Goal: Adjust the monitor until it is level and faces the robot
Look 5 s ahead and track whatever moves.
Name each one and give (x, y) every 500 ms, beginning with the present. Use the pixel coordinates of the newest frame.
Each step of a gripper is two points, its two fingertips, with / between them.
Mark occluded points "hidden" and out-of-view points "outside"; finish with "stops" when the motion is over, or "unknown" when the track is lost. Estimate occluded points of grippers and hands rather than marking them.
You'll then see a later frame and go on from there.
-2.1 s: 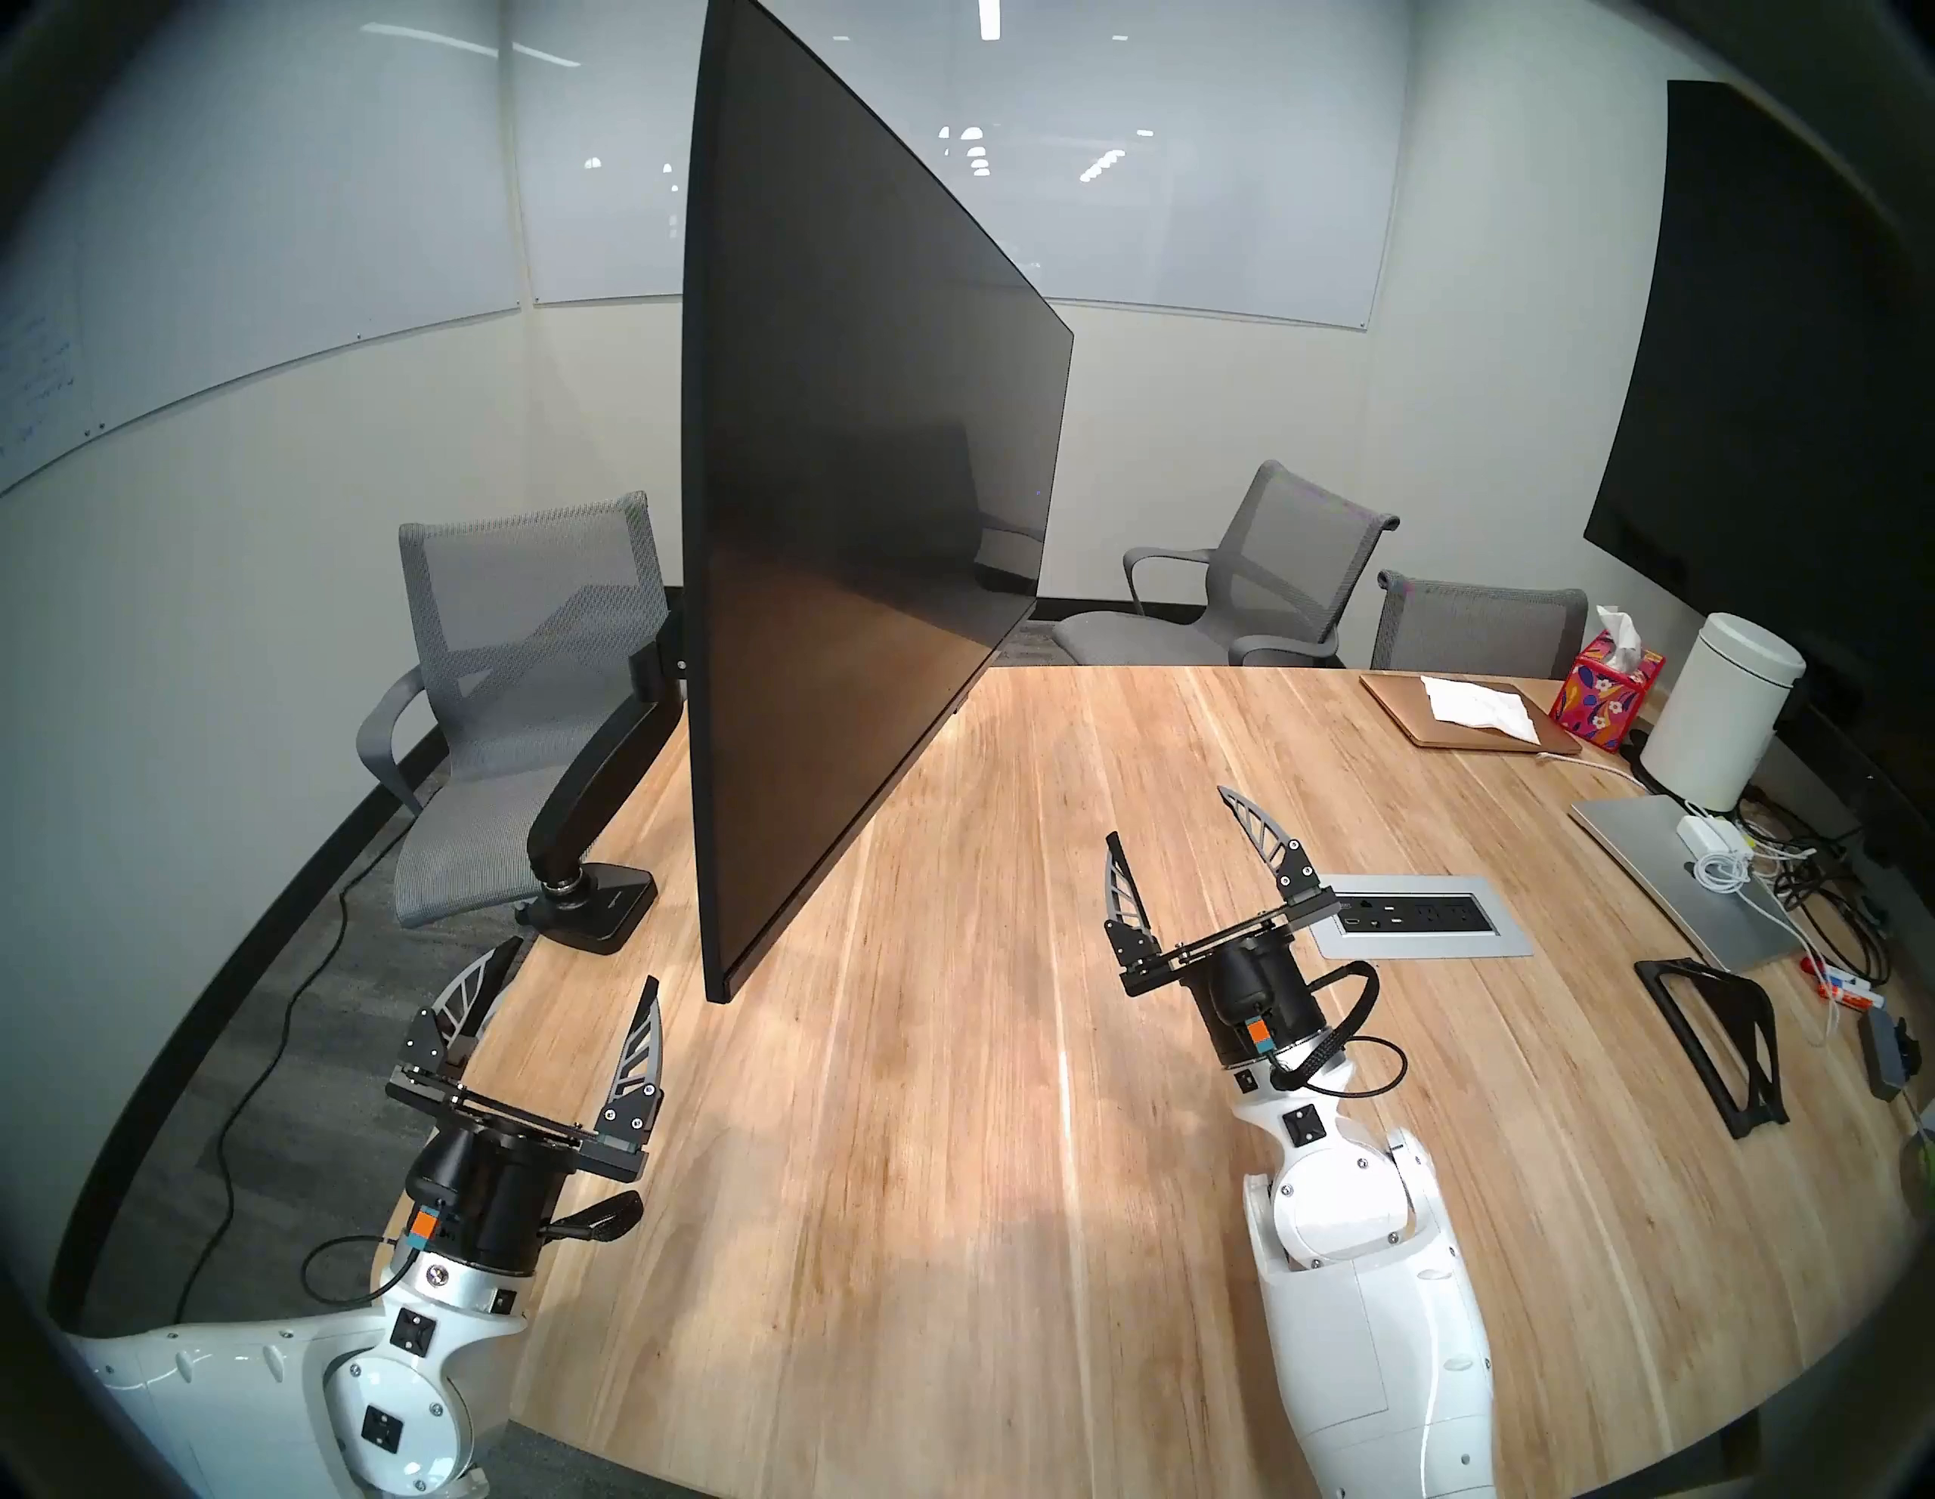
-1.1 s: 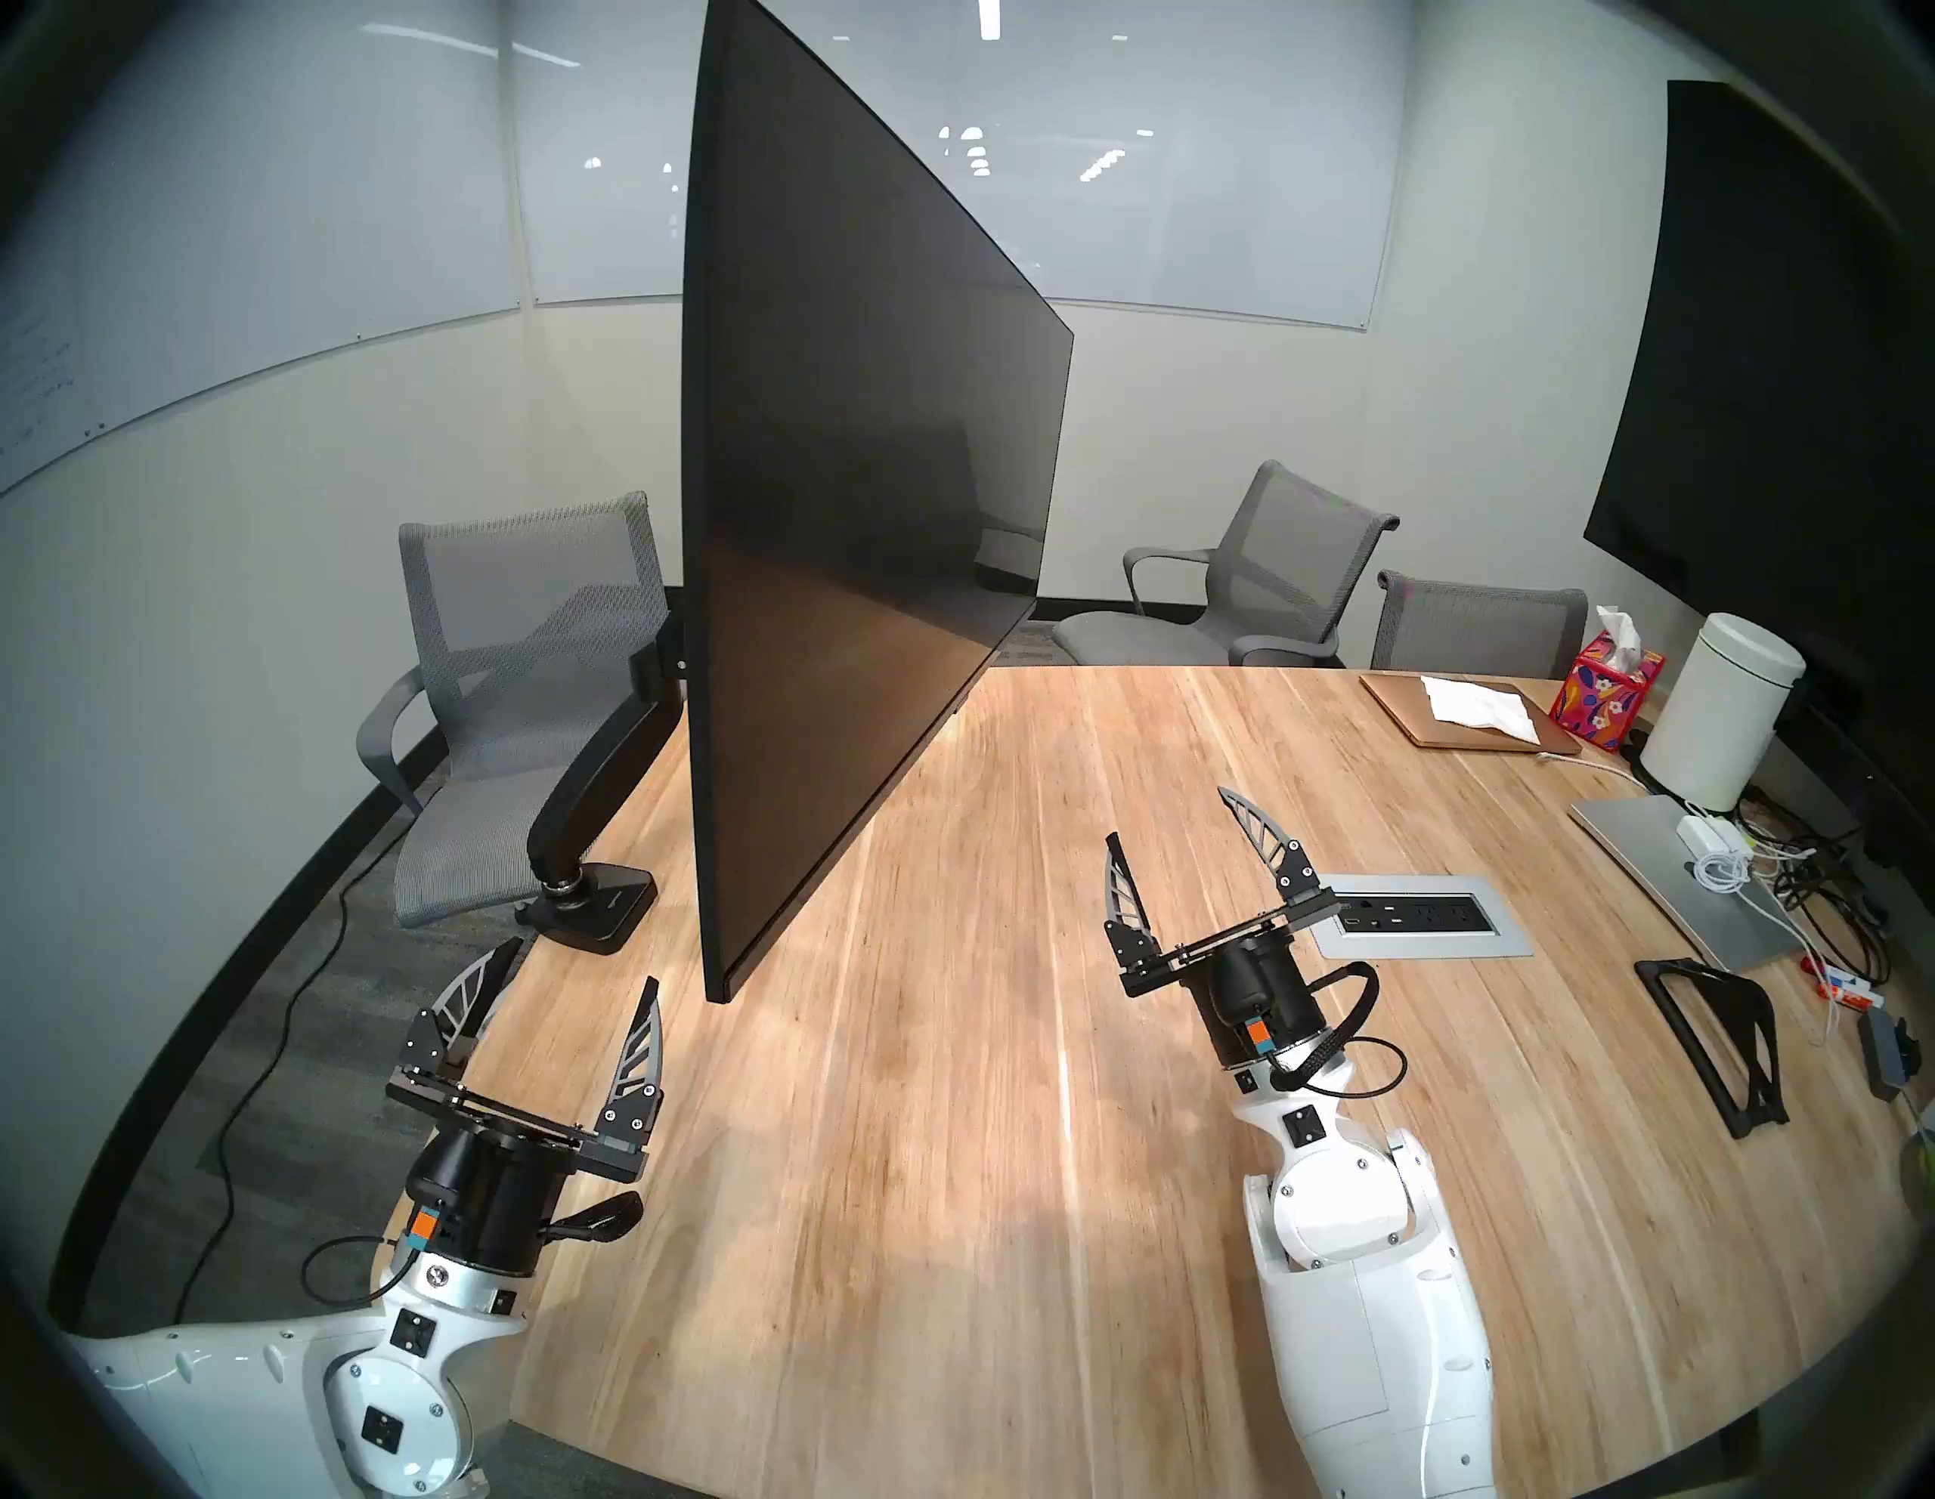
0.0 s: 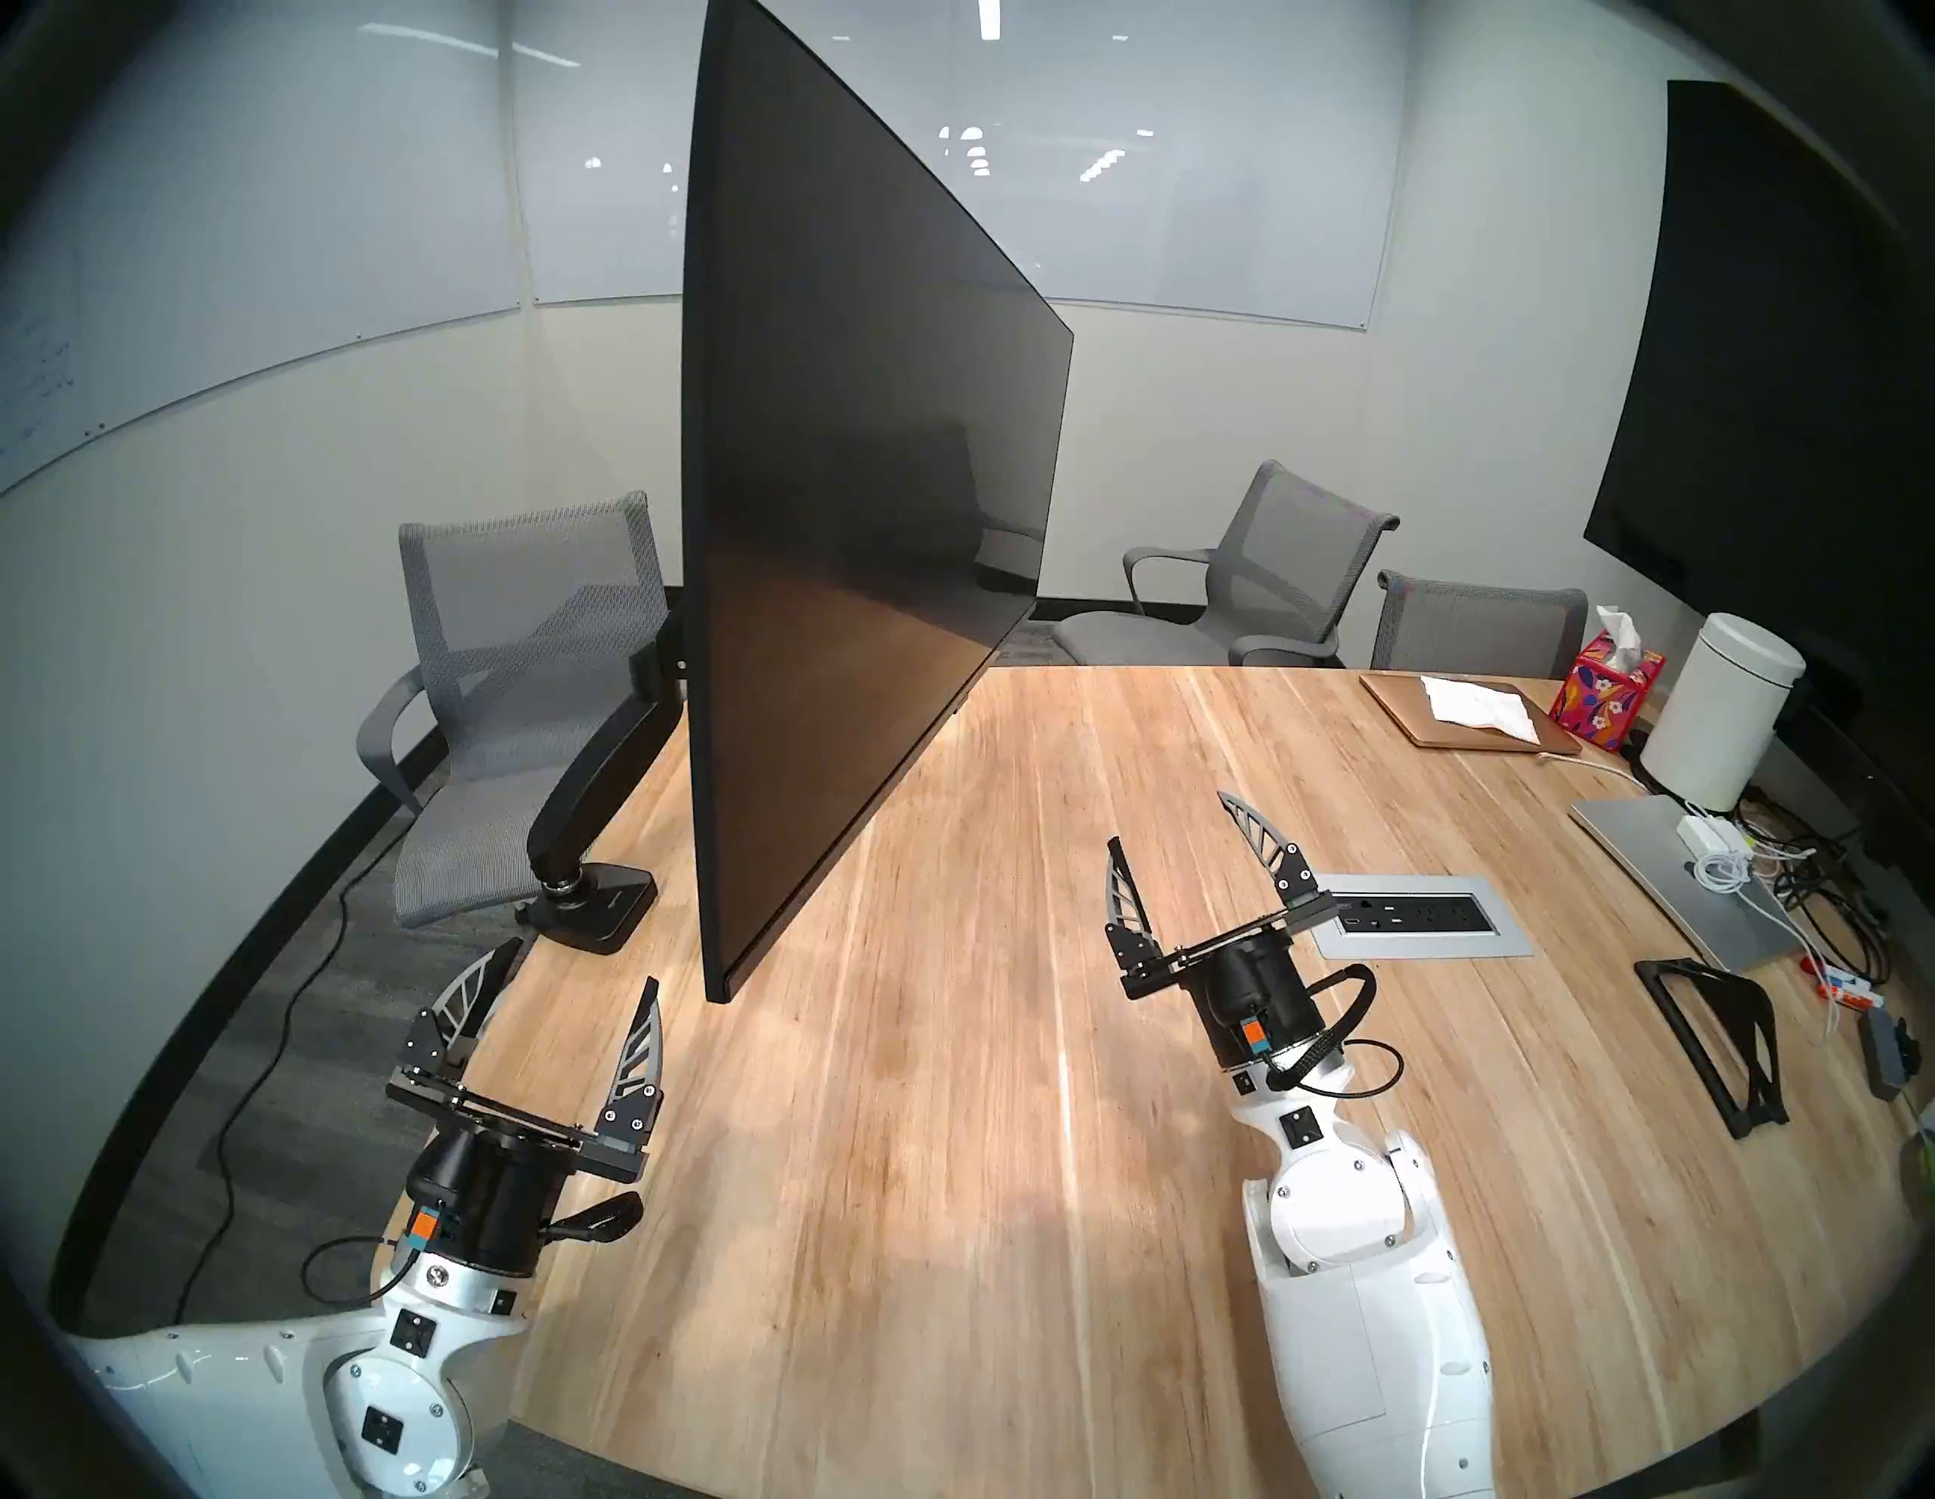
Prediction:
robot's right gripper: (1216, 796)/(1117, 844) (1227, 788)/(1127, 839) (1240, 807)/(1140, 862) (1265, 829)/(1164, 888) (1304, 854)/(1198, 915) (1308, 896)/(1201, 963) (1347, 910)/(1237, 982) (1374, 948)/(1265, 1021) (1360, 969)/(1257, 1043) (1419, 943)/(1313, 1008) (1447, 925)/(1337, 985)

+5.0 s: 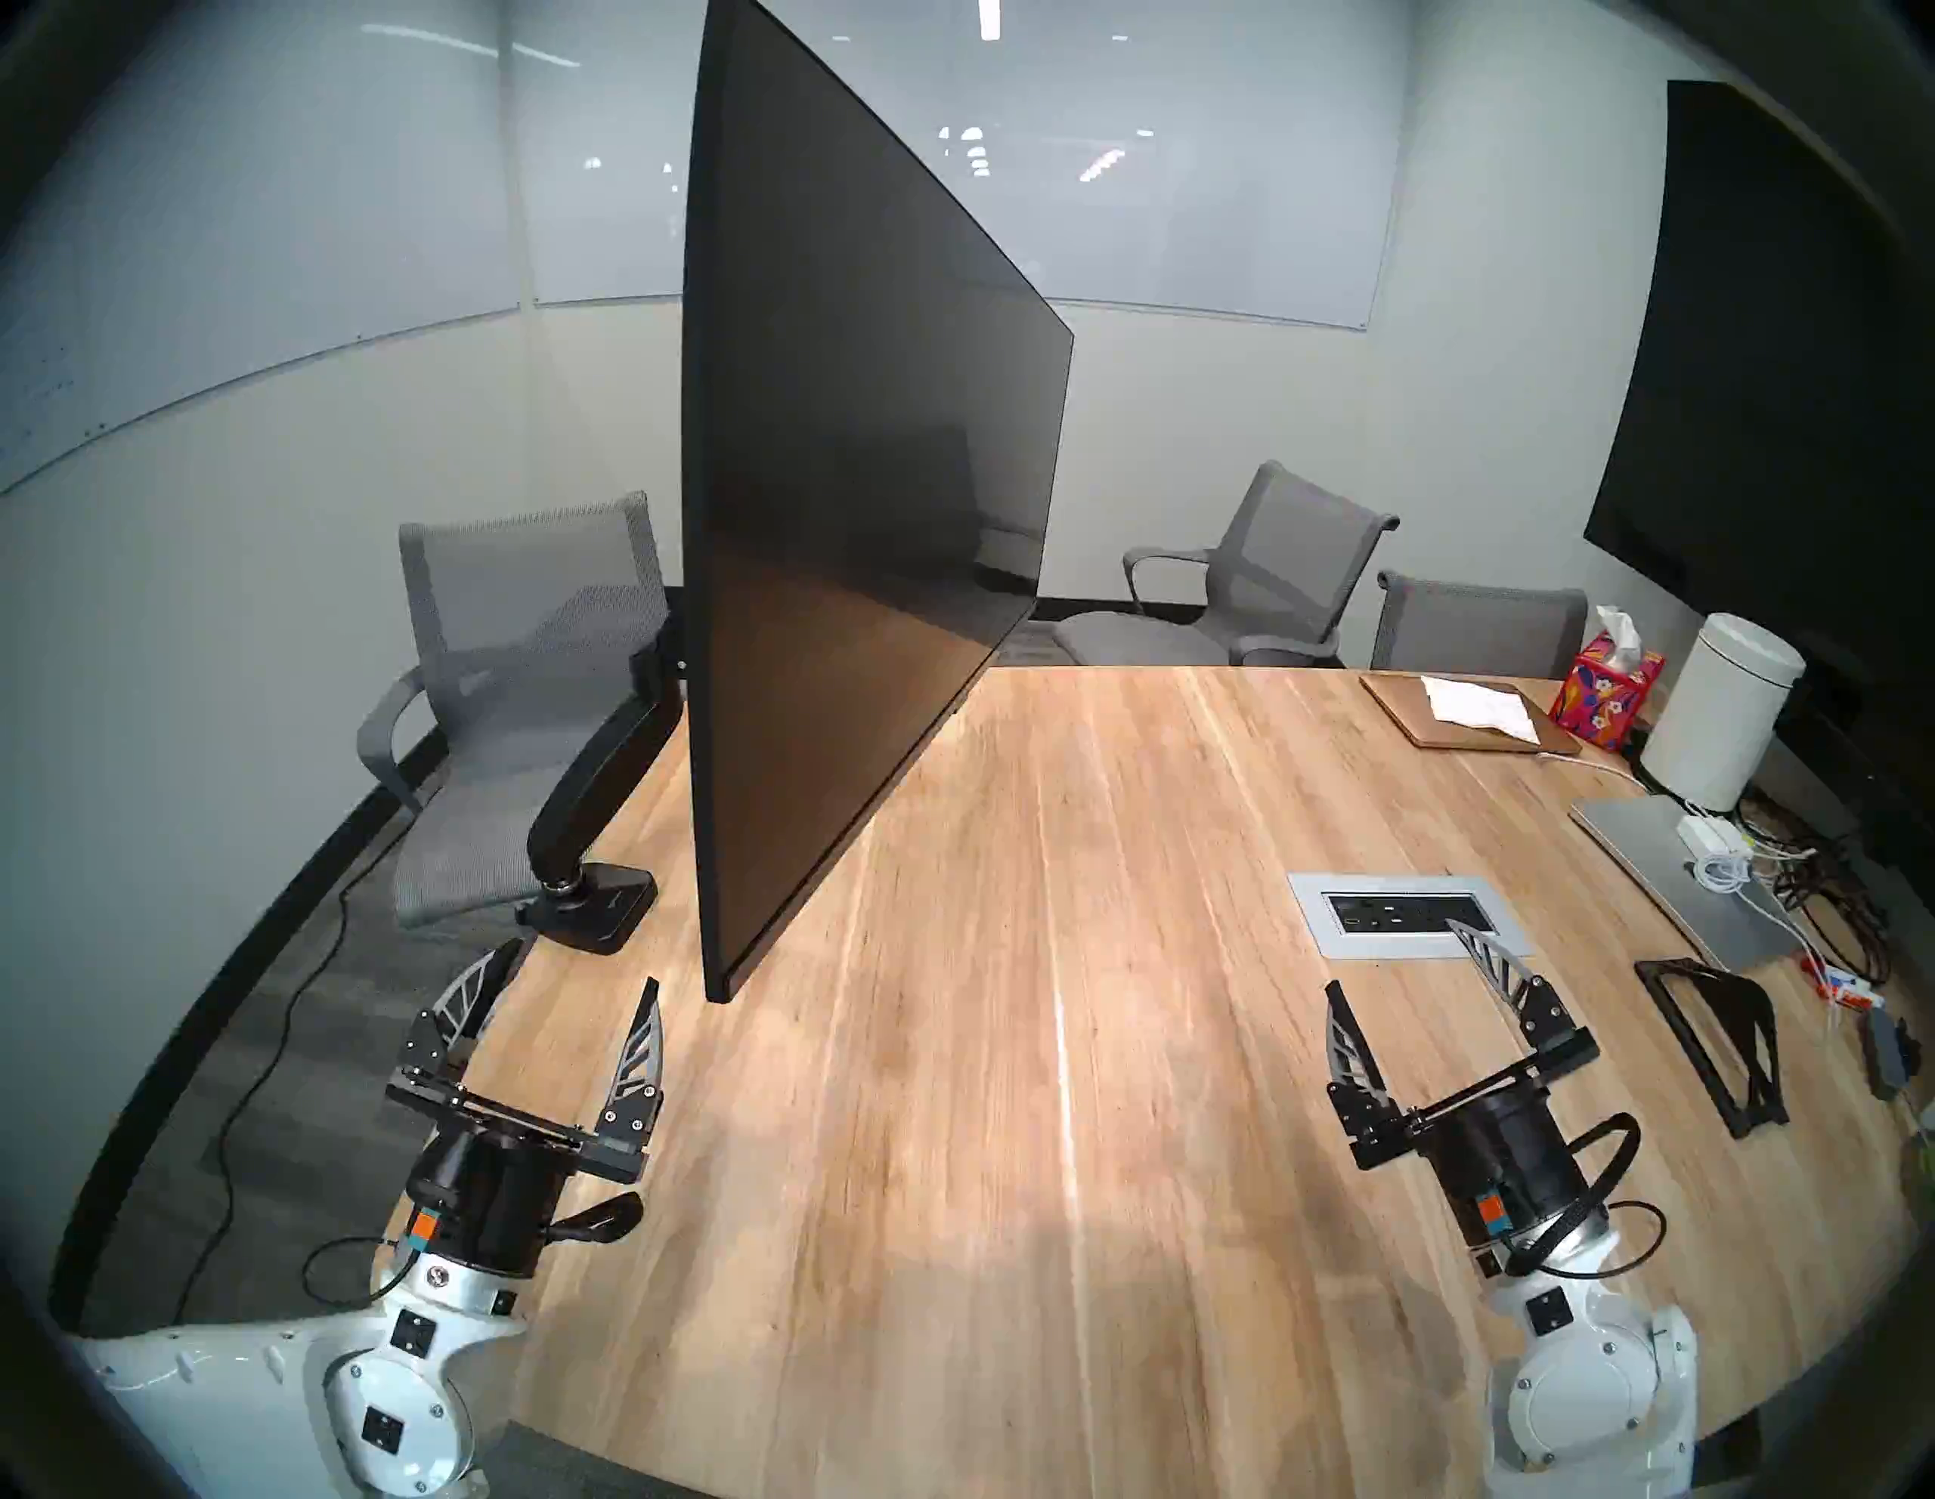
robot's left gripper: (521, 943)/(645, 981) (521, 943)/(645, 981) (528, 942)/(650, 984) (541, 938)/(660, 989) (521, 945)/(642, 983) (516, 952)/(639, 986) (516, 954)/(639, 988) (517, 953)/(640, 987) (517, 952)/(639, 986) (514, 951)/(637, 984) (513, 987)/(644, 1025)

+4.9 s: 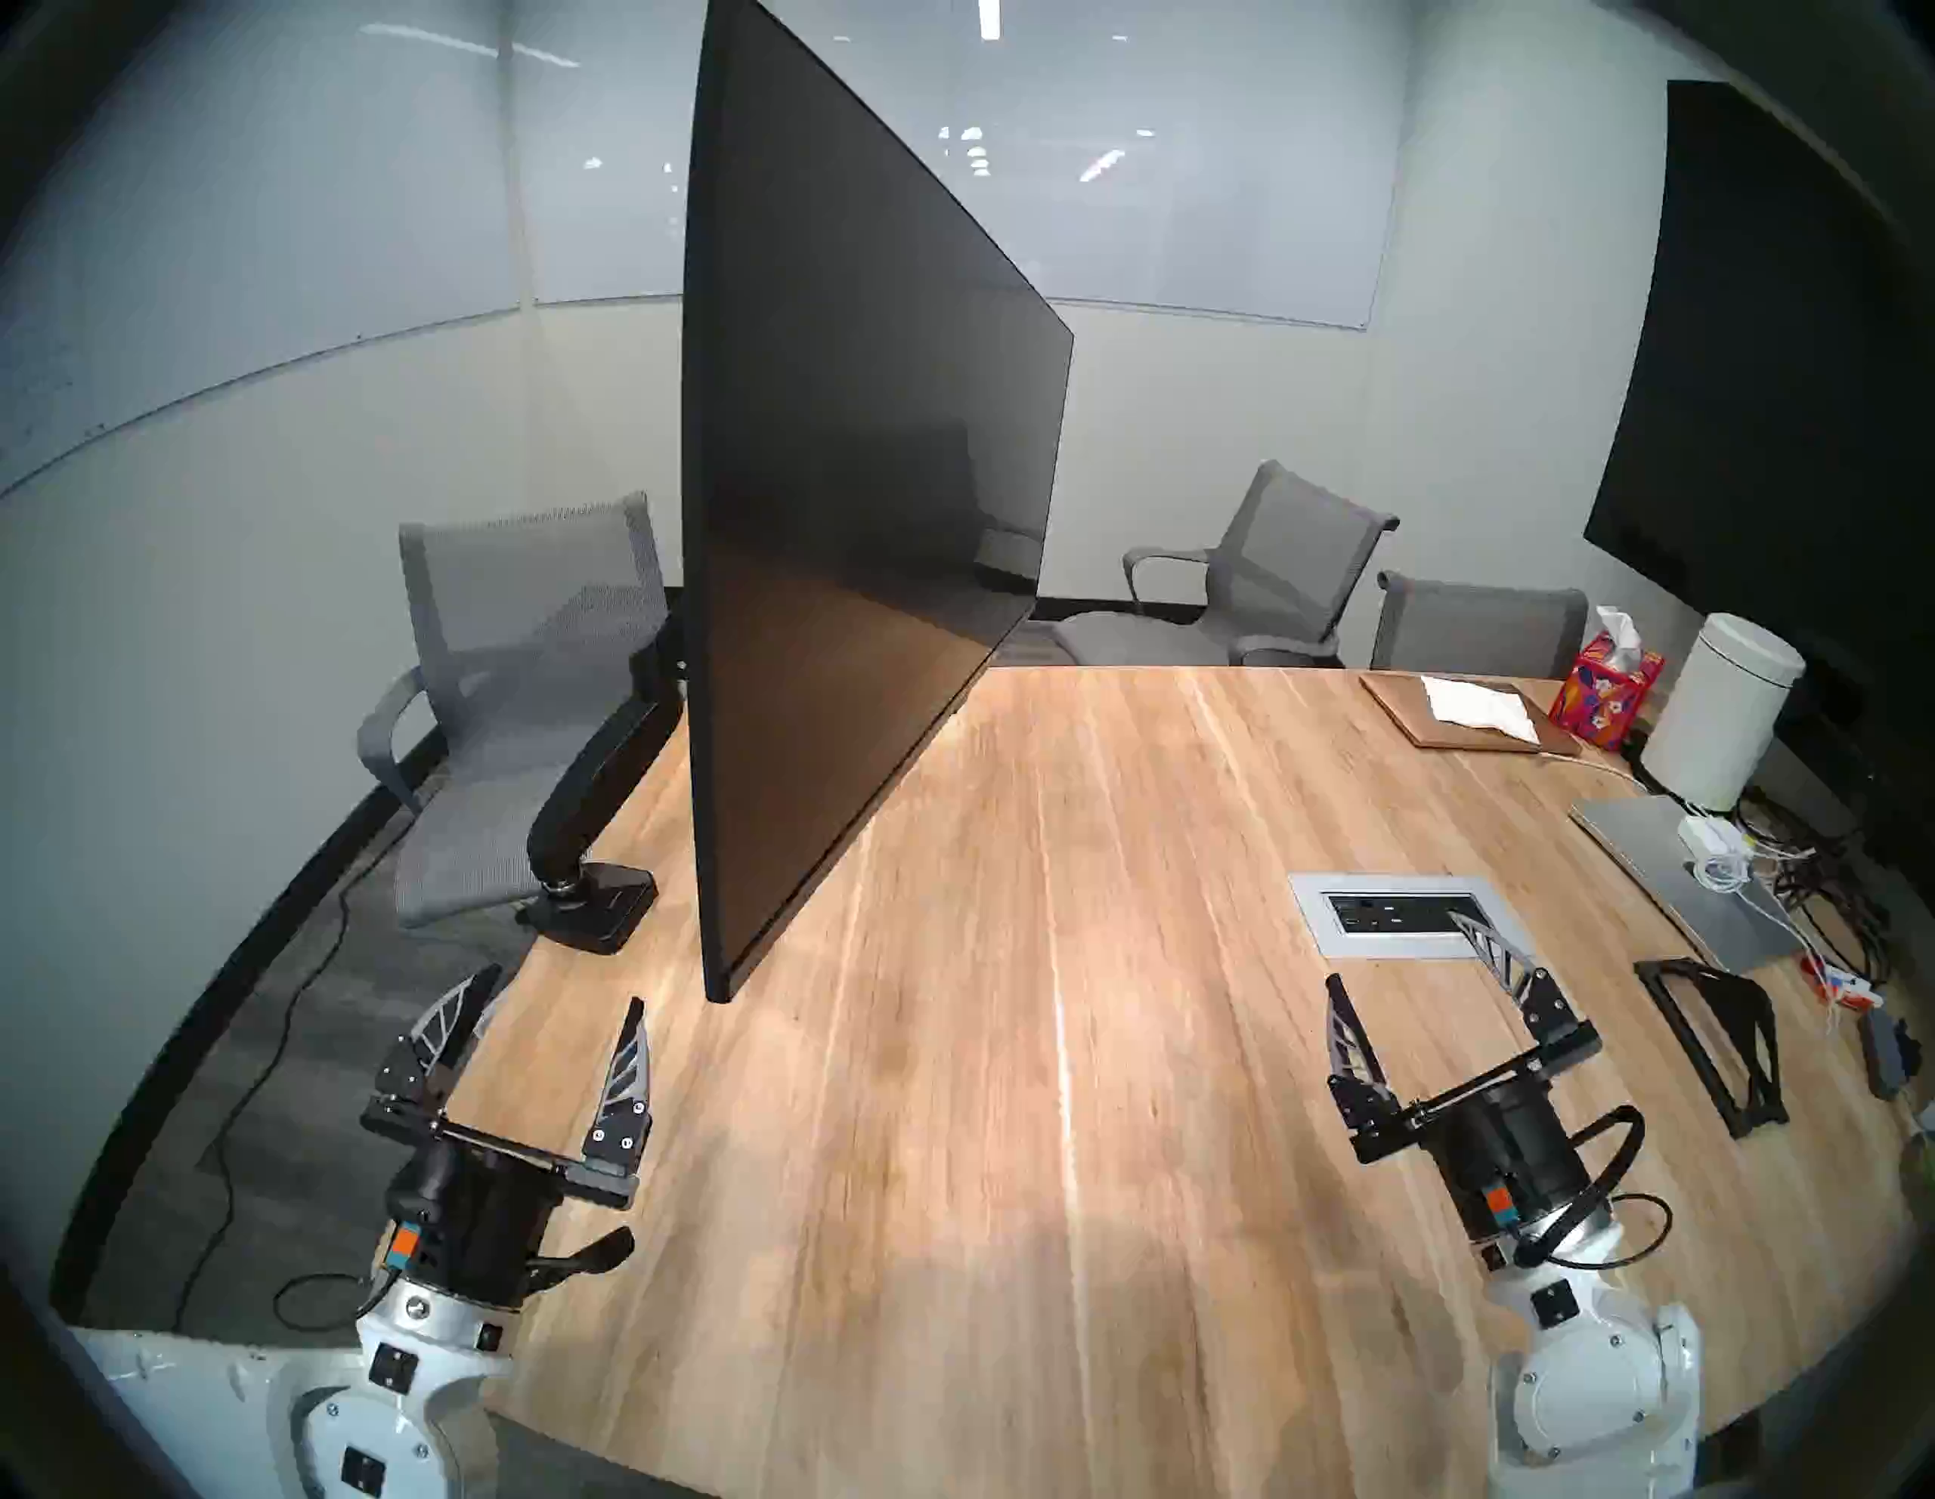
robot's left gripper: (501, 972)/(630, 1005) (541, 1030)/(678, 1087) (518, 1013)/(667, 1075) (502, 990)/(663, 1059) (554, 1006)/(713, 1105) (531, 974)/(689, 1067) (504, 949)/(663, 1037) (517, 937)/(679, 1030) (575, 942)/(732, 1043) (610, 923)/(766, 1025) (620, 892)/(778, 991)

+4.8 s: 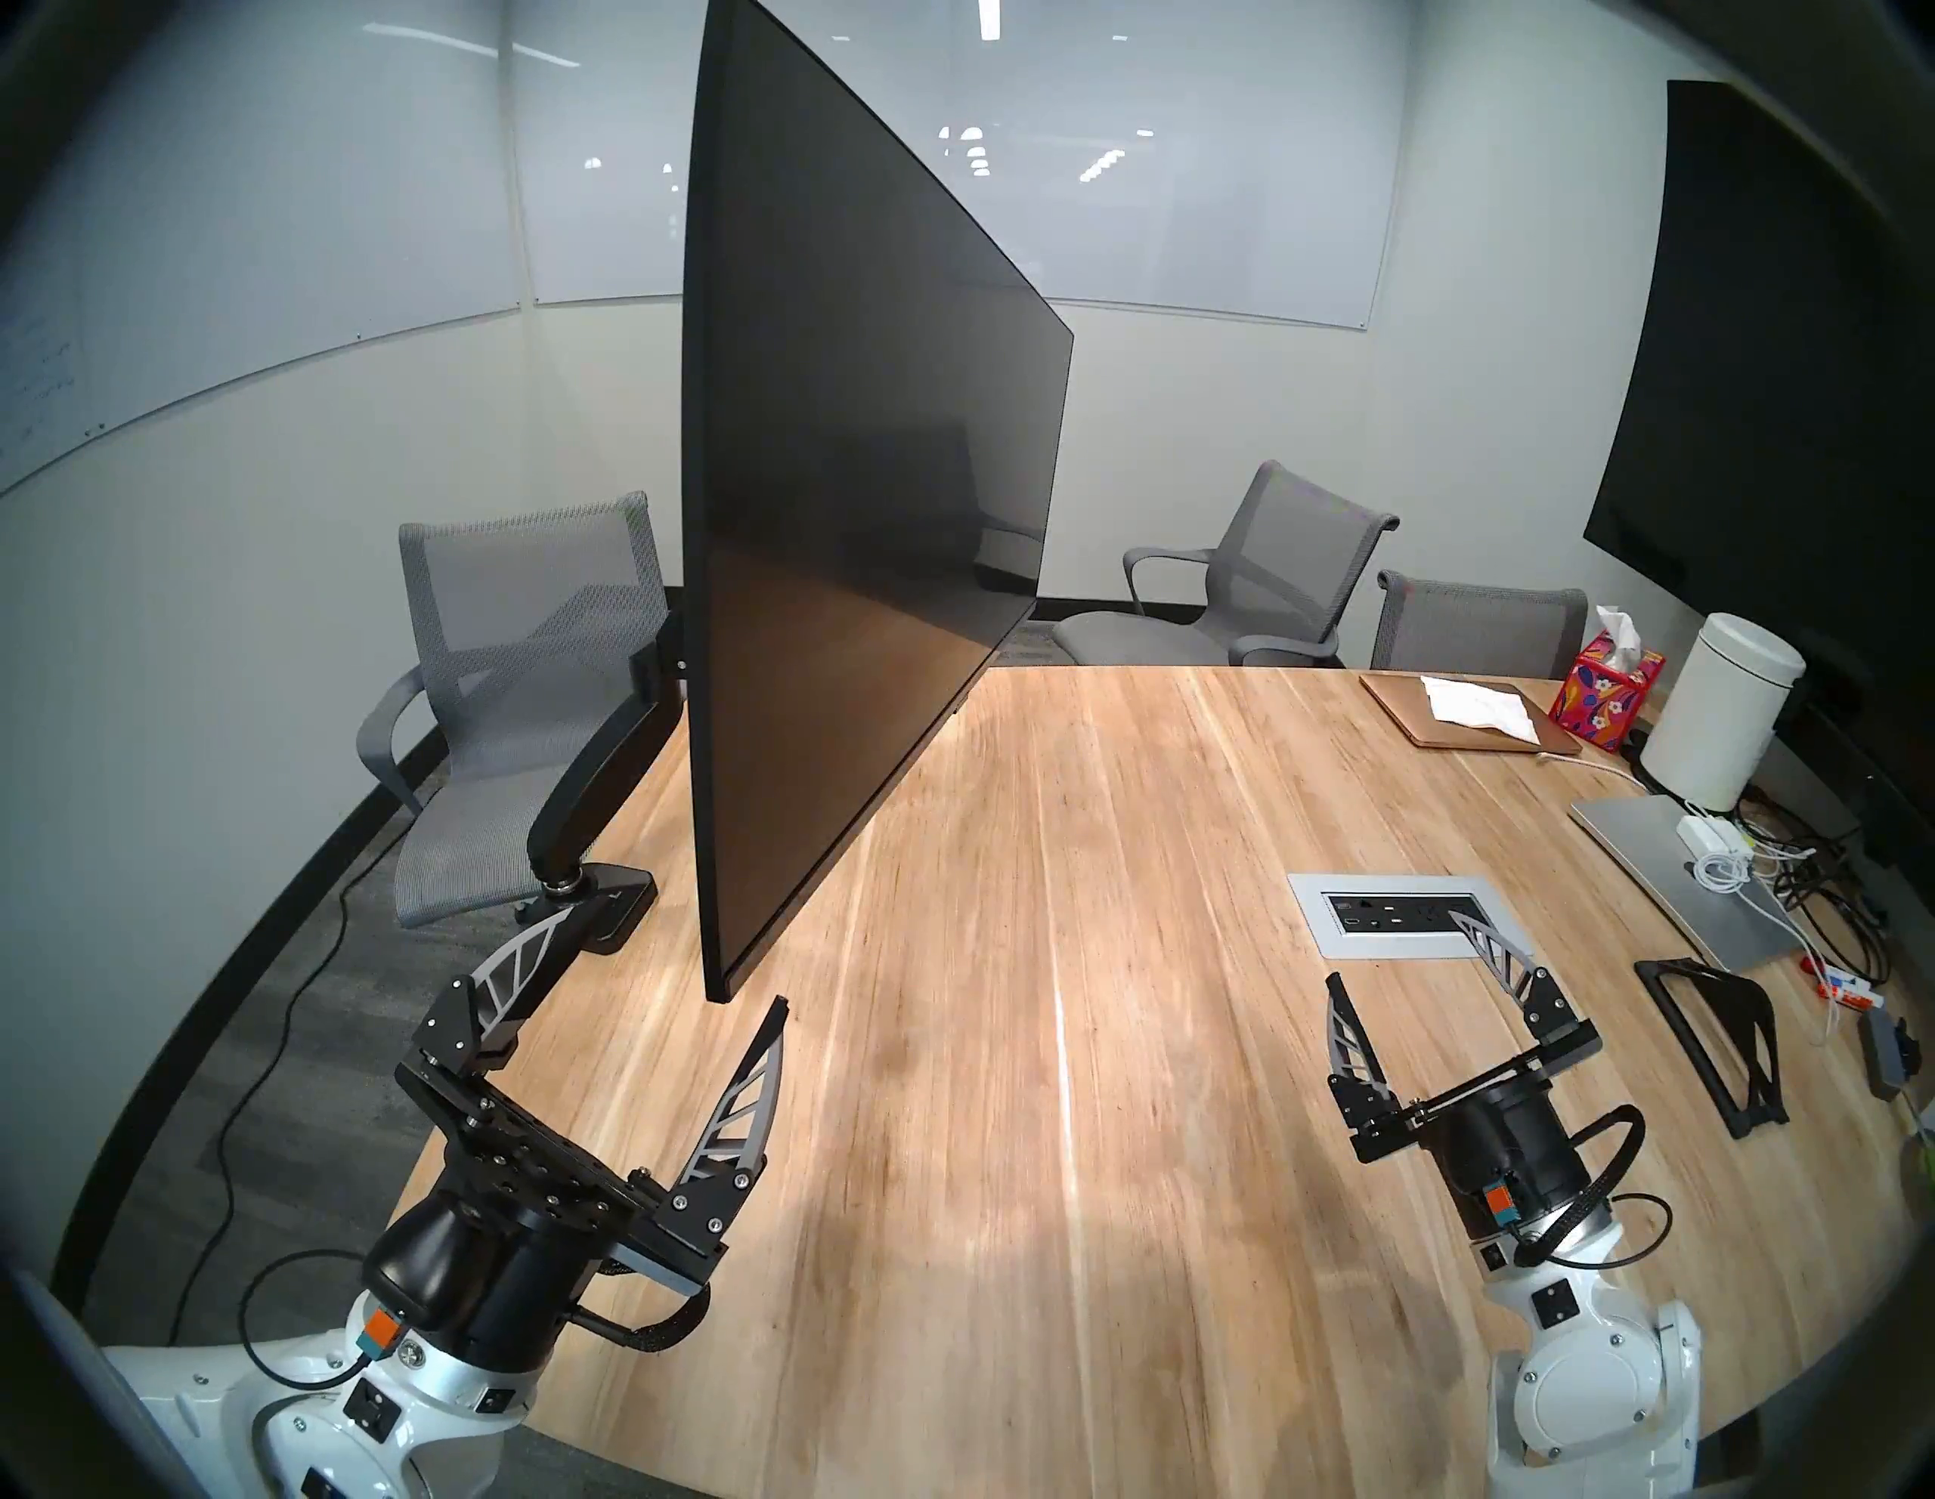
black curved monitor: (868, 484) (868, 484) (868, 484) (864, 483) (844, 480) (817, 477) (796, 481) (783, 493) (775, 502) stops
robot's left gripper: (615, 900)/(771, 999) (636, 878)/(792, 976) (665, 845)/(820, 933) (665, 845)/(817, 919) (674, 863)/(717, 879) (630, 868)/(664, 877) (595, 882)/(619, 889) (568, 887)/(590, 894) (543, 888)/(565, 891) (533, 876)/(554, 877) (525, 868)/(546, 869)

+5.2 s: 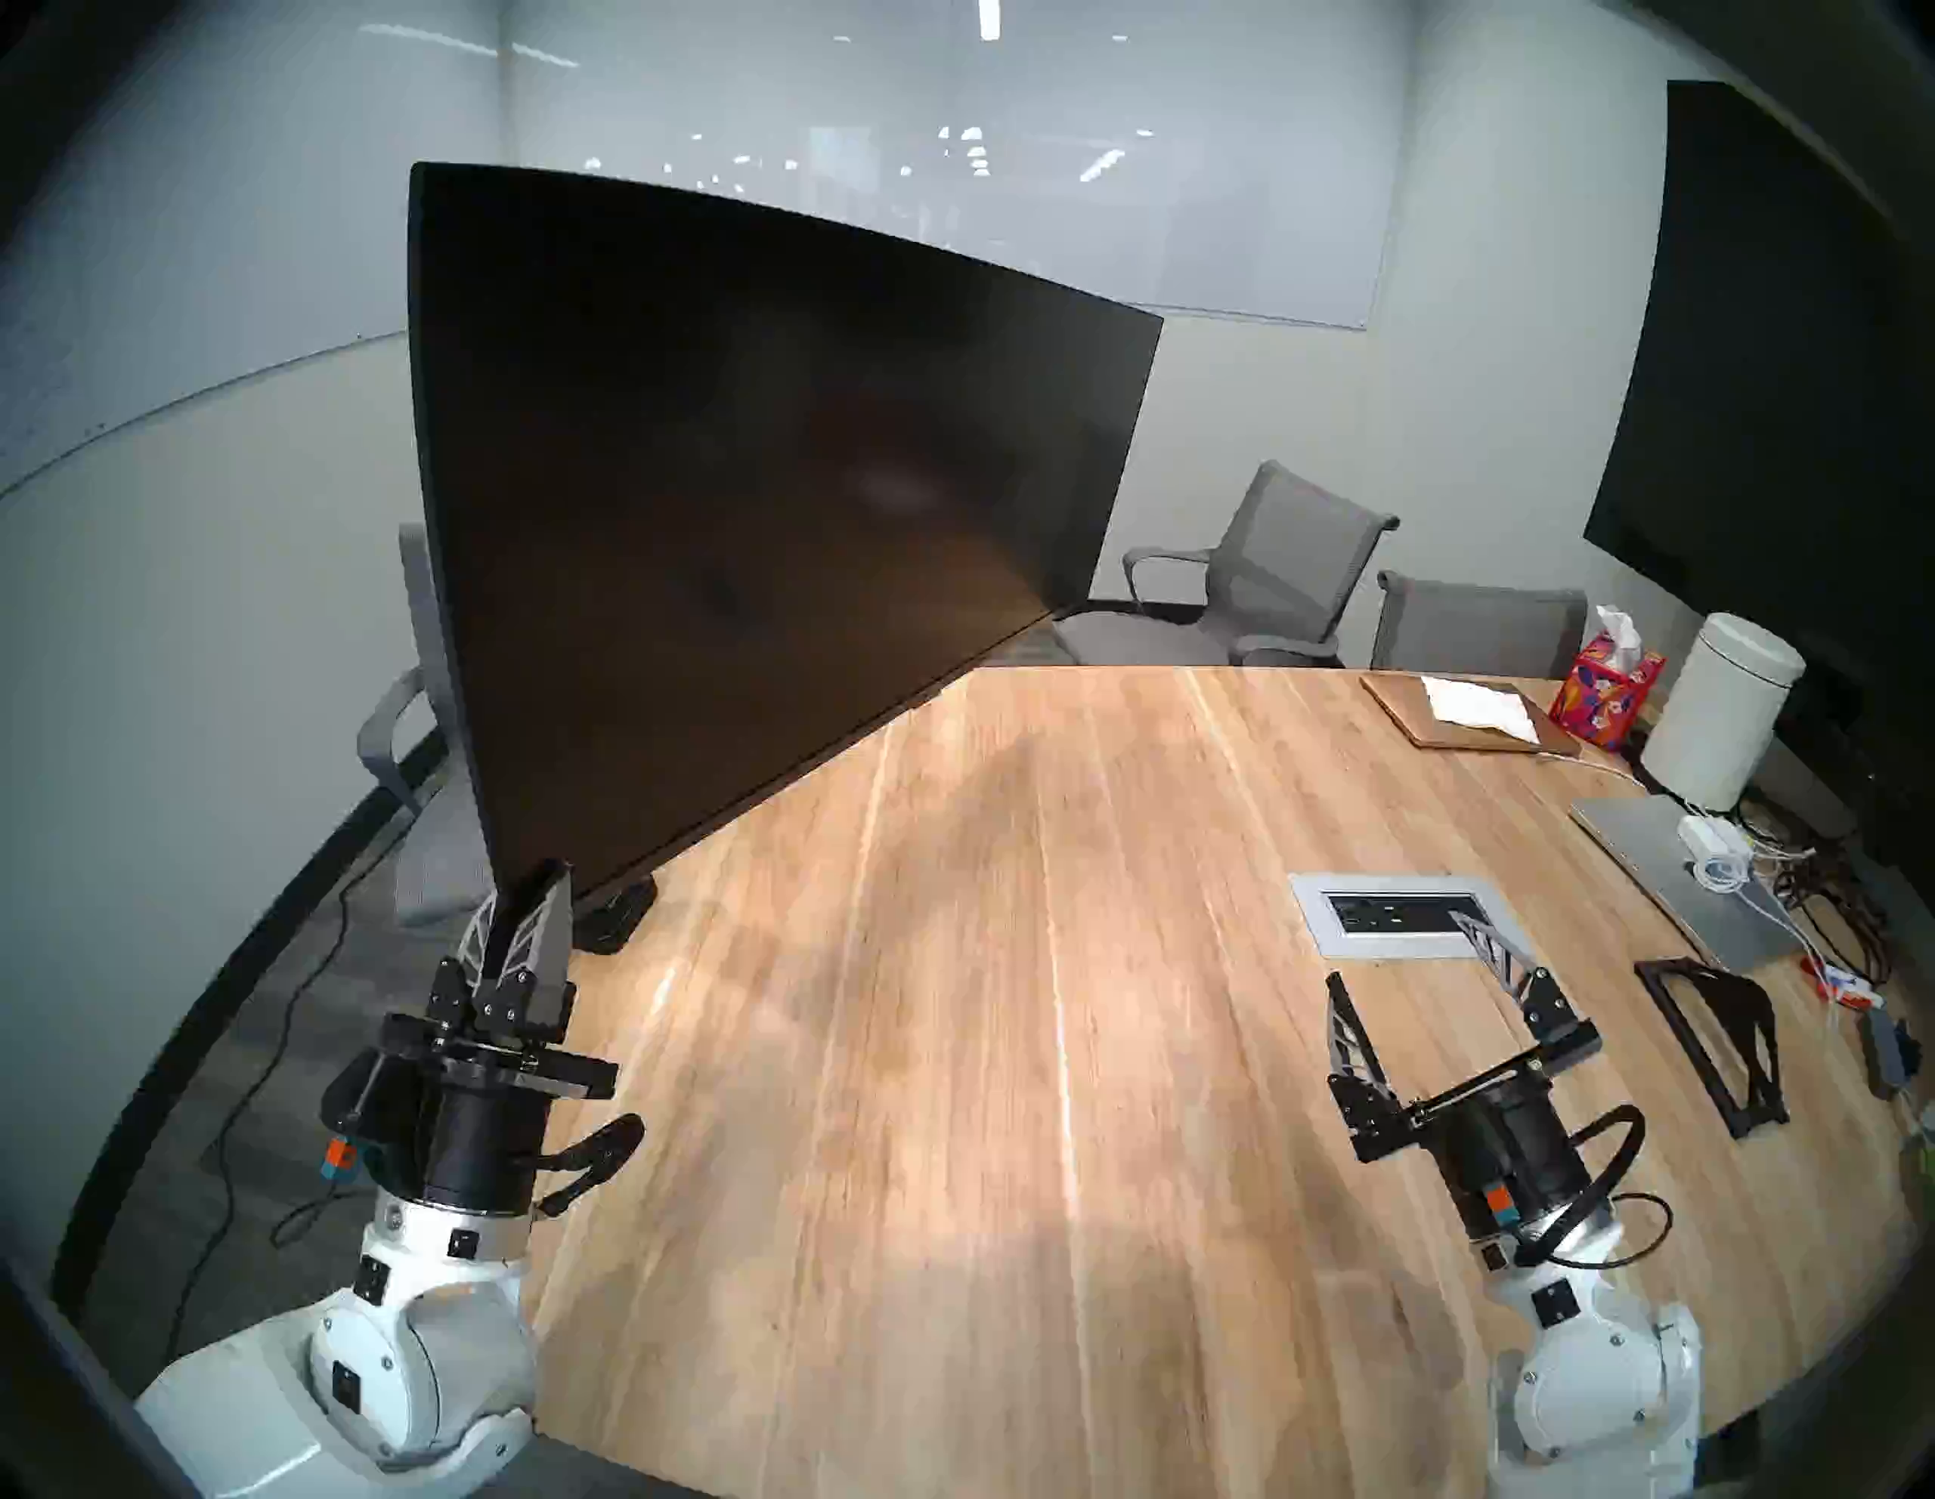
robot's left gripper: (524, 868)/(544, 870) (524, 871)/(544, 872) (479, 855)/(497, 853) (457, 850)/(474, 848) (423, 832)/(439, 827) (417, 813)/(436, 805) (410, 807)/(428, 797) (398, 795)/(415, 784) stops

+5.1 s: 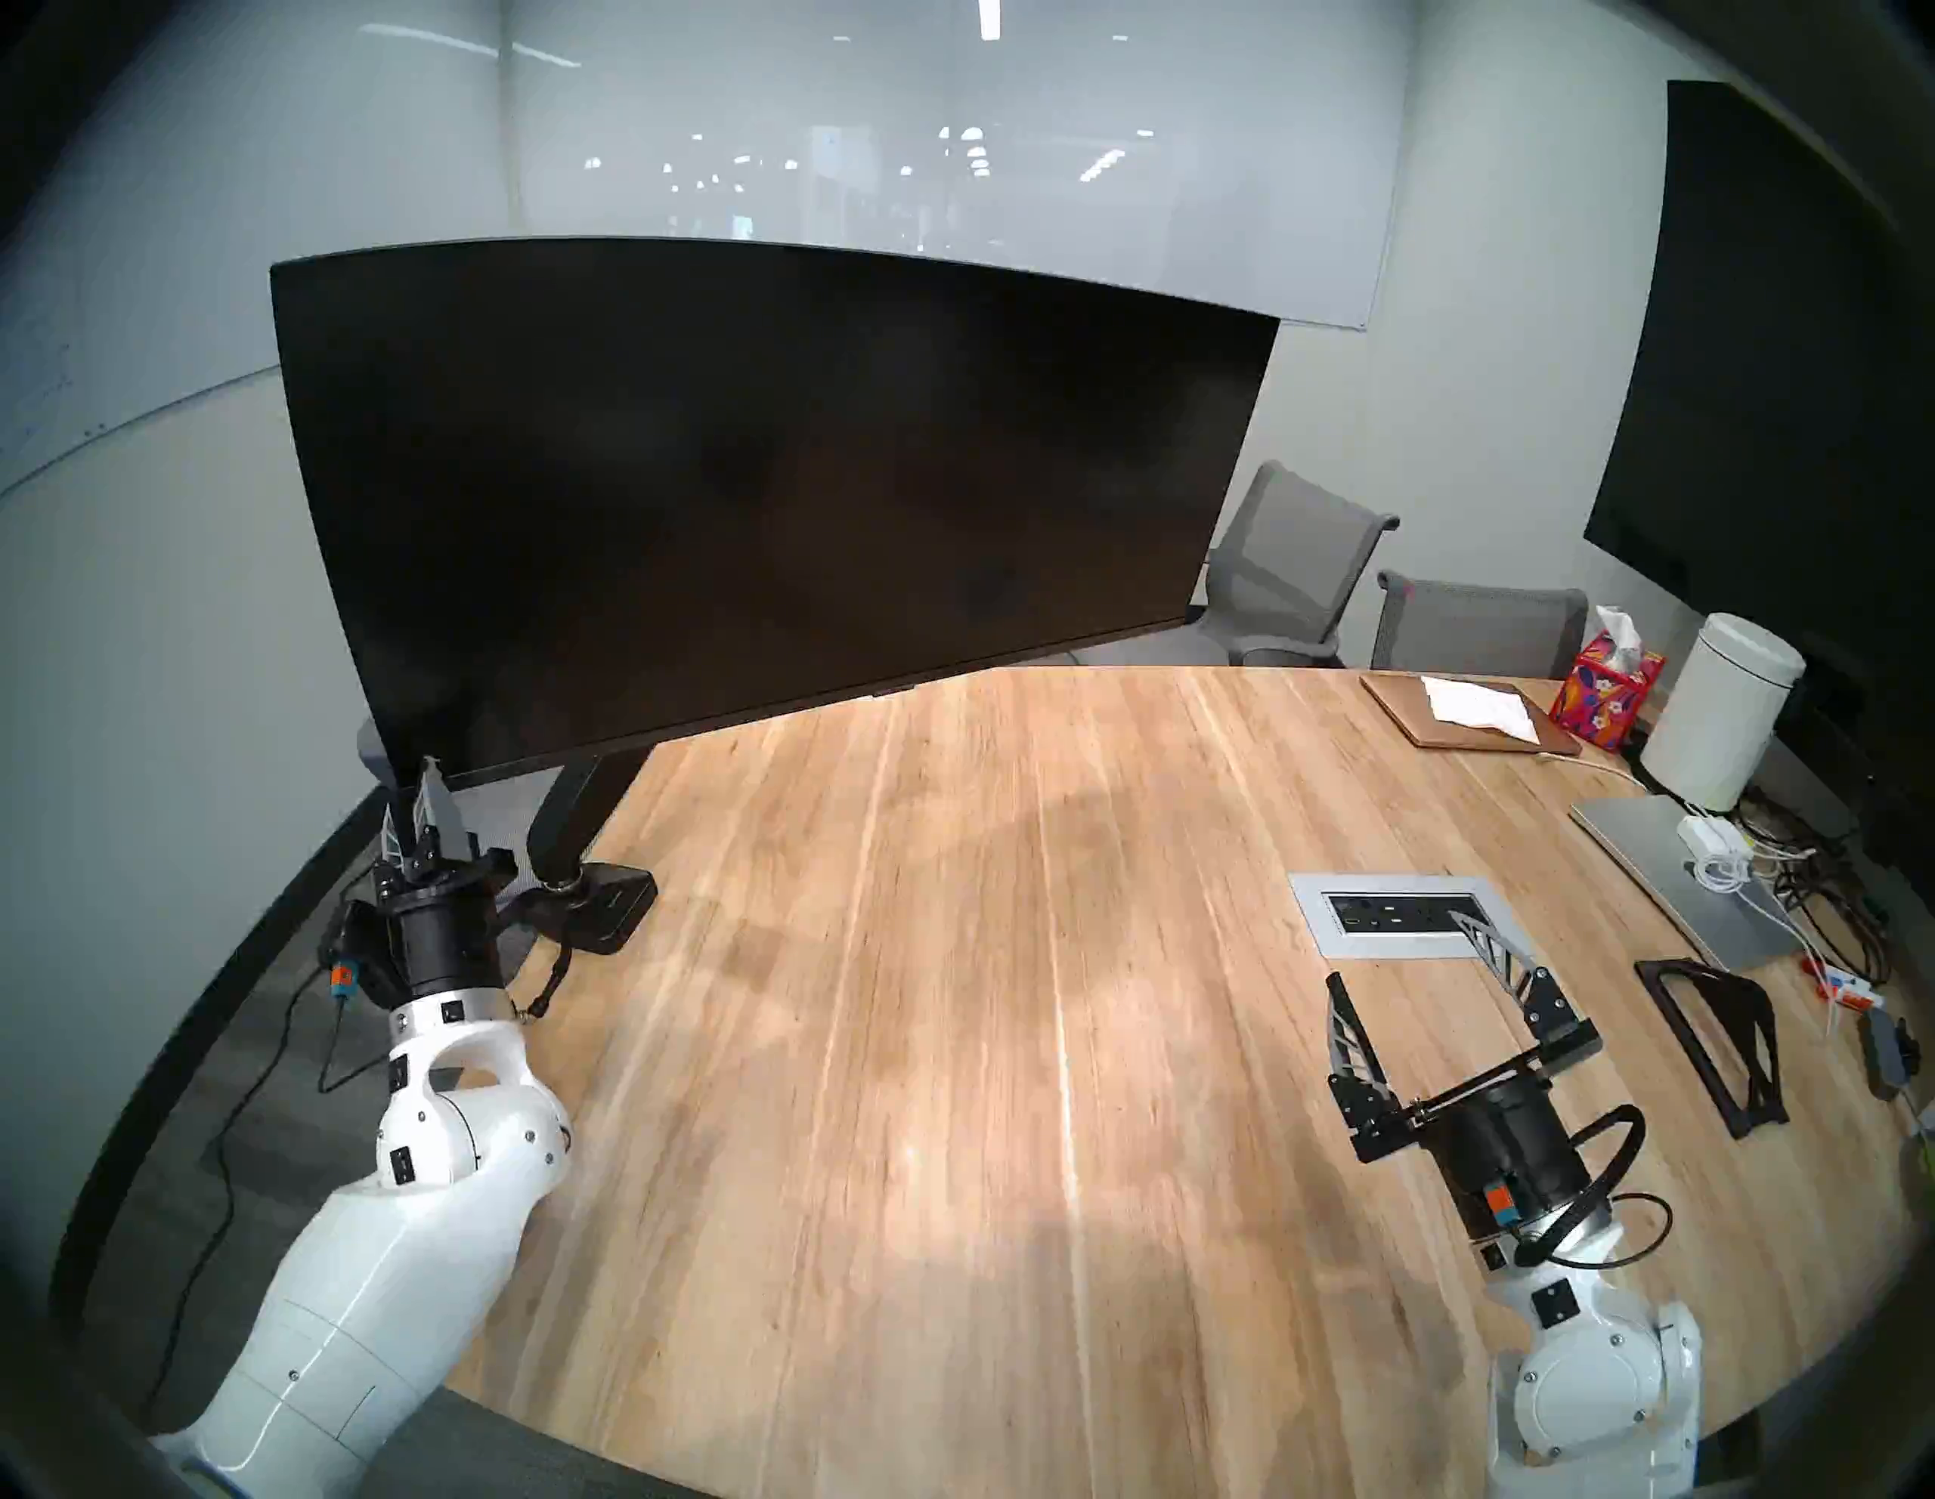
robot's left gripper: (400, 785)/(417, 772) (402, 781)/(413, 772) (409, 780)/(420, 772) (413, 777)/(424, 768) (410, 763)/(420, 754) (411, 759)/(420, 751) (439, 779)/(442, 777) (432, 800)/(506, 759) (422, 819)/(500, 777) stops

